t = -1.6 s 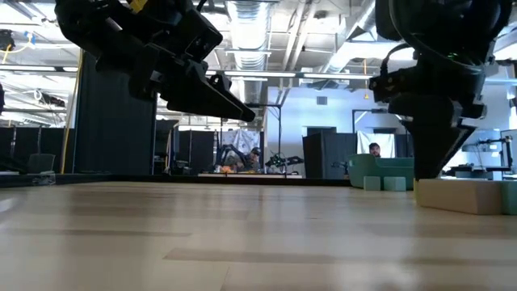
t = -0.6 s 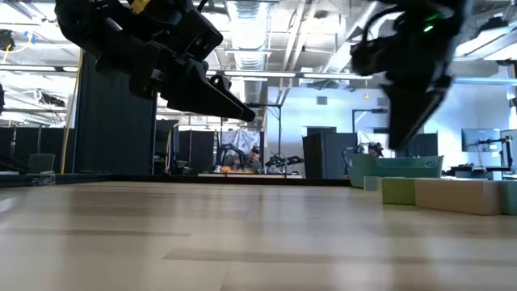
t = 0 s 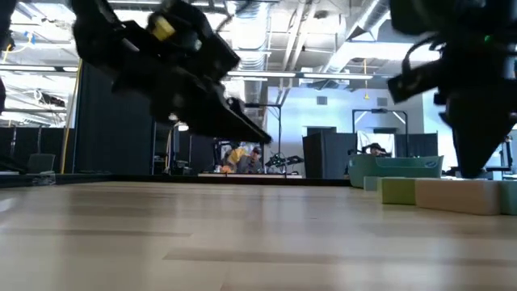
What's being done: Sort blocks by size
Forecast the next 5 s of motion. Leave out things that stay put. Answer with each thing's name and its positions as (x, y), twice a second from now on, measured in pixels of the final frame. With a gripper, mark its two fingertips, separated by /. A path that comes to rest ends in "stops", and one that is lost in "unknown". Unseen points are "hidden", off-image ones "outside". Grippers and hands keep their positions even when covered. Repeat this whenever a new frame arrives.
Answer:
olive green rectangular block: (406, 191) (391, 190) (376, 190) (361, 189) (361, 189) (361, 189) (361, 189) (368, 180) (377, 166) hidden hidden
robot's left gripper: (270, 143)/(262, 143) (298, 168)/(293, 171) (309, 151)/(307, 154) (314, 148)/(312, 151) (290, 181)/(282, 184) (278, 193)/(265, 198) (270, 199)/(254, 204) (271, 198)/(255, 203) (268, 201)/(251, 206) (275, 195)/(259, 200) (282, 189)/(267, 193)
robot's right gripper: (469, 178)/(466, 171) (411, 181)/(410, 175) (424, 151)/(423, 149) (422, 133)/(420, 133) (370, 167)/(373, 159) (351, 170)/(355, 166) (367, 200)/(371, 196) (366, 201)/(368, 198) (424, 127)/(420, 130) outside outside

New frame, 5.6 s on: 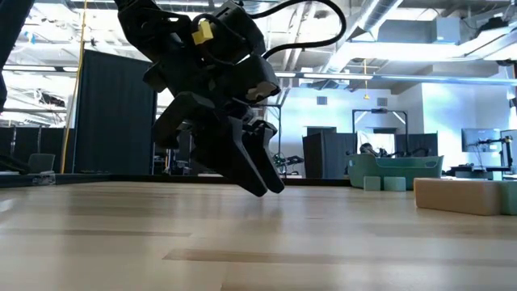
large peach rectangular block: (457, 196) (457, 196) (457, 196) (457, 196) (457, 196) (456, 194) (456, 186) hidden hidden hidden hidden
robot's left gripper: (279, 192)/(263, 195) (277, 193)/(261, 197) (276, 194)/(260, 198) (270, 199)/(252, 203) (270, 199)/(252, 203) (270, 198)/(253, 203) (270, 198)/(253, 203) (270, 199)/(253, 203) (272, 197)/(255, 202) (274, 196)/(257, 200) (275, 195)/(259, 199)
robot's right gripper: outside outside (438, 107)/(451, 112) (425, 170)/(439, 161) (435, 208)/(450, 195) (442, 210)/(450, 203) (441, 180)/(447, 178) outside outside outside outside

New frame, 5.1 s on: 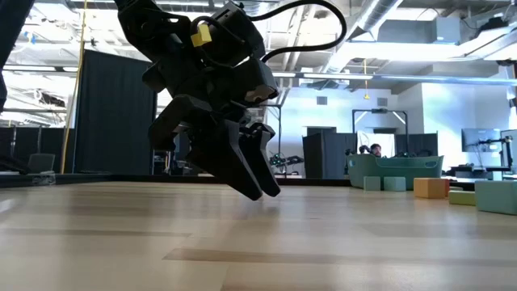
small orange cube: (430, 188) (430, 188) (430, 188) (430, 188) (430, 188) (430, 188) (430, 188) (430, 188) (430, 188) (430, 185) (449, 188)
robot's left gripper: (275, 195)/(259, 199) (281, 190)/(266, 194) (284, 188)/(269, 191) (281, 185)/(266, 186) (265, 195)/(248, 200) (250, 203)/(229, 211) (261, 197)/(246, 202) (261, 198)/(245, 202) (253, 208)/(235, 213) (259, 205)/(242, 210) (262, 204)/(245, 209)
robot's right gripper: outside outside outside outside outside (493, 81)/(494, 79) (446, 140)/(447, 129) (438, 154)/(423, 145) (424, 166)/(406, 160) (432, 189)/(415, 180) (429, 184)/(417, 177)

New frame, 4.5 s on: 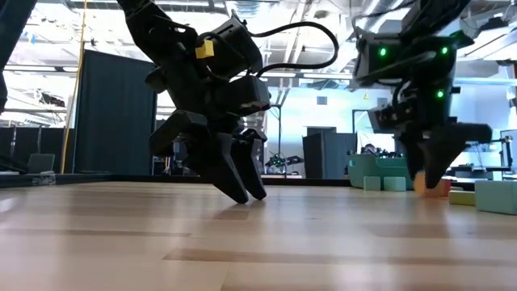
small orange cube: (430, 185) (449, 188) (449, 188) (449, 188) (448, 188) (415, 163) (390, 139) (390, 141) hidden hidden hidden
robot's left gripper: (259, 205)/(242, 210) (262, 204)/(245, 209) (285, 186)/(272, 188) (280, 190)/(266, 193) (279, 191)/(266, 193) (279, 190)/(265, 192) (279, 190)/(265, 192) (279, 190)/(265, 193) (277, 192)/(262, 194) stops
robot's right gripper: (432, 189)/(415, 180) (429, 184)/(417, 177) (444, 153)/(436, 149) (458, 185)/(455, 180) (445, 205)/(444, 197) (414, 180)/(417, 176) (376, 145)/(384, 142) (378, 147)/(388, 147) (376, 167)/(391, 168) (376, 141)/(391, 143) (409, 144)/(424, 145)

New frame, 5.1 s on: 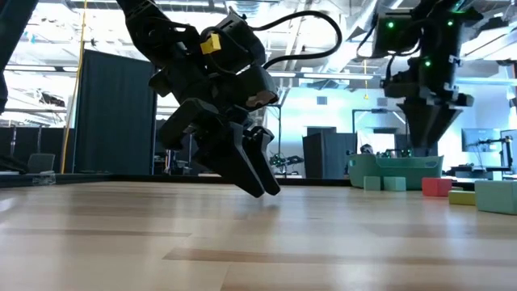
small red cube: (437, 187) (436, 187) (429, 187) (419, 186) (408, 185) (397, 185) (395, 185) (395, 183) (394, 179) (397, 162) hidden
robot's right gripper: (415, 148)/(430, 147) (431, 181)/(448, 178) (424, 179)/(441, 178) (416, 178)/(436, 176) (414, 191)/(434, 186) (390, 183)/(409, 180) (379, 181)/(398, 177) (384, 200)/(400, 194) (385, 188)/(394, 185) (370, 143)/(379, 142) (394, 163)/(407, 161)

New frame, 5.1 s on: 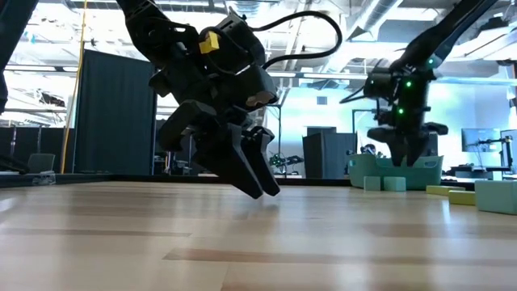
flat yellow block: (445, 191) (445, 191) (445, 191) (445, 191) (445, 189) (446, 187) (443, 186) (432, 185) (390, 170) (338, 153) (298, 170)
robot's left gripper: (274, 194)/(259, 197) (267, 203)/(251, 207) (270, 201)/(254, 204) (270, 200)/(255, 204) (272, 199)/(257, 202) (273, 198)/(258, 202) (272, 199)/(258, 202) (276, 195)/(261, 199) (287, 183)/(276, 186) (252, 165)/(241, 168) (210, 169)/(194, 170)
robot's right gripper: (394, 168)/(407, 166) (382, 155)/(398, 153) (405, 141)/(422, 139) (430, 174)/(451, 171) (436, 189)/(458, 186) (440, 198)/(462, 195) (446, 196)/(457, 194) (438, 194)/(445, 193) (396, 179)/(400, 181) (343, 163)/(346, 168) (287, 199)/(290, 200)

